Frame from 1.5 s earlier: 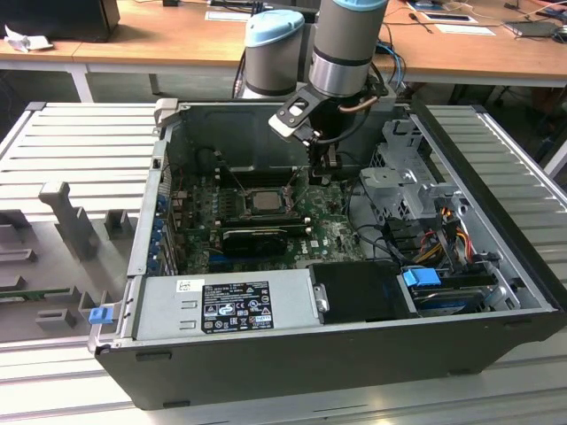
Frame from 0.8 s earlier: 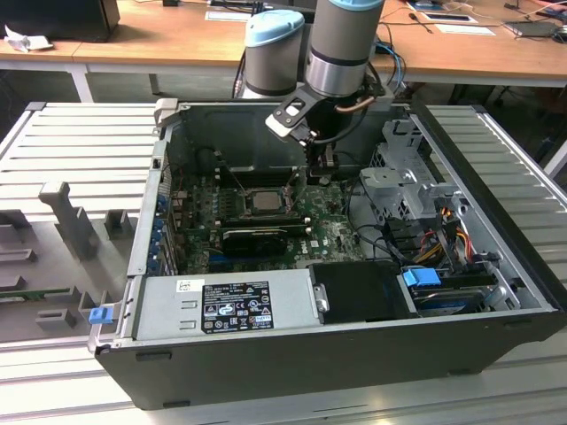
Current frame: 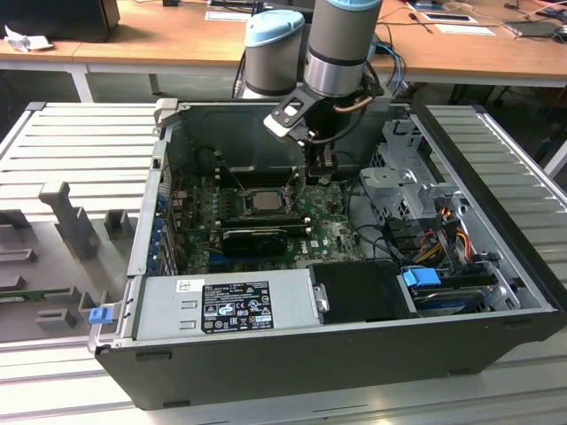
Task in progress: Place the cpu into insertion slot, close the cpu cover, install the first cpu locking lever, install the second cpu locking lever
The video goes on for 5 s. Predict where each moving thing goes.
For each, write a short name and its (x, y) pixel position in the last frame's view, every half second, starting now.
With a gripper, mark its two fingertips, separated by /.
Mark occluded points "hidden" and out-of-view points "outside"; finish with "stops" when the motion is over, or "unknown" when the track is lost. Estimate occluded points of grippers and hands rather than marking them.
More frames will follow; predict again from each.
metal CPU socket cover: (293, 188) (293, 188) (292, 187) (292, 187) (291, 187) (290, 186) (287, 186) (285, 185) (281, 188) (278, 192) (274, 195)
gripper: (310, 185)/(310, 185) (310, 185)/(310, 185) (309, 185)/(309, 185) (309, 185)/(309, 185) (308, 185)/(308, 185) (305, 185)/(304, 185) (301, 185)/(301, 185) (296, 186)/(296, 186) (292, 186)/(292, 186) (290, 190)/(290, 190) (273, 194)/(272, 194)

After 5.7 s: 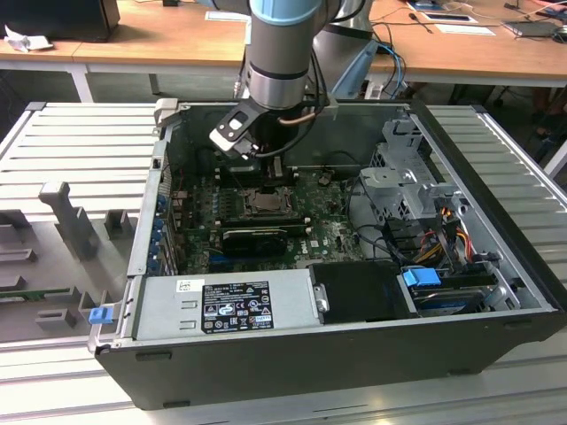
gripper: (267, 194)/(267, 194) (267, 194)/(267, 194) (267, 190)/(267, 190) (267, 185)/(267, 185) (267, 179)/(267, 179) (268, 170)/(268, 170) (268, 162)/(268, 162) stops

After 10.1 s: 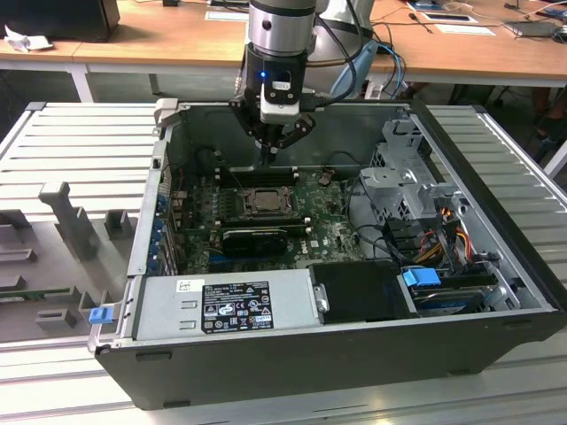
gripper: (267, 165)/(267, 165) (268, 165)/(268, 165) (270, 166)/(269, 166) (271, 167)/(271, 167) (272, 168)/(271, 168) (272, 169)/(271, 169) (264, 171)/(264, 171) (252, 172)/(252, 172) (242, 174)/(241, 175) (236, 177)/(235, 177) (226, 178)/(225, 178)

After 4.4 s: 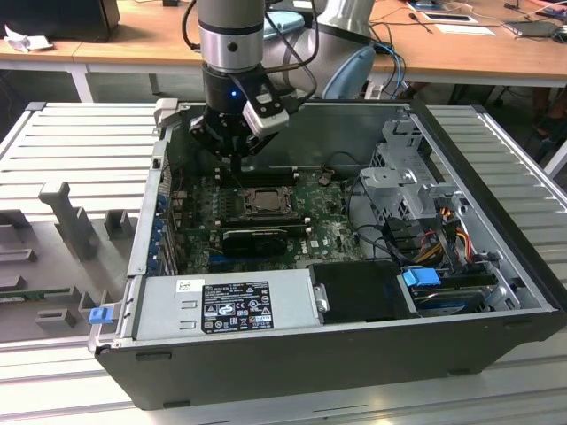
metal CPU locking lever: (236, 179) (236, 179) (236, 179) (236, 179) (238, 178) (240, 178) (242, 177) (251, 179) (260, 180) stops
gripper: (236, 177)/(236, 177) (227, 178)/(227, 178) (221, 177)/(220, 177) (217, 177)/(217, 177) (217, 173)/(217, 173) (221, 171)/(221, 172) (231, 171)/(231, 171) (245, 171)/(244, 171) (251, 171)/(251, 171) (251, 169)/(251, 169) (256, 174)/(255, 174)

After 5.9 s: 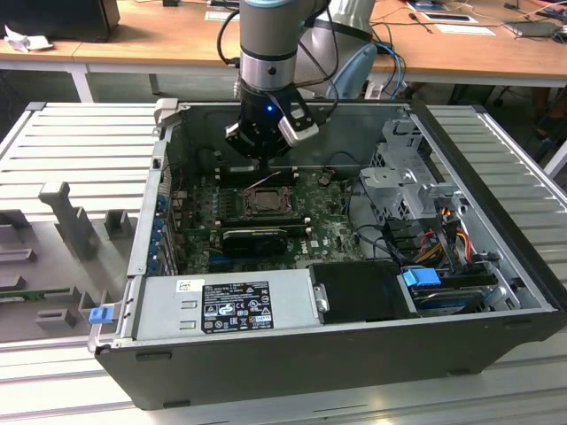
gripper: (263, 175)/(263, 175) (265, 176)/(265, 176) (266, 178)/(266, 178) (269, 179)/(269, 179) (273, 181)/(272, 181) (274, 183)/(274, 183) (274, 184)/(274, 184) stops

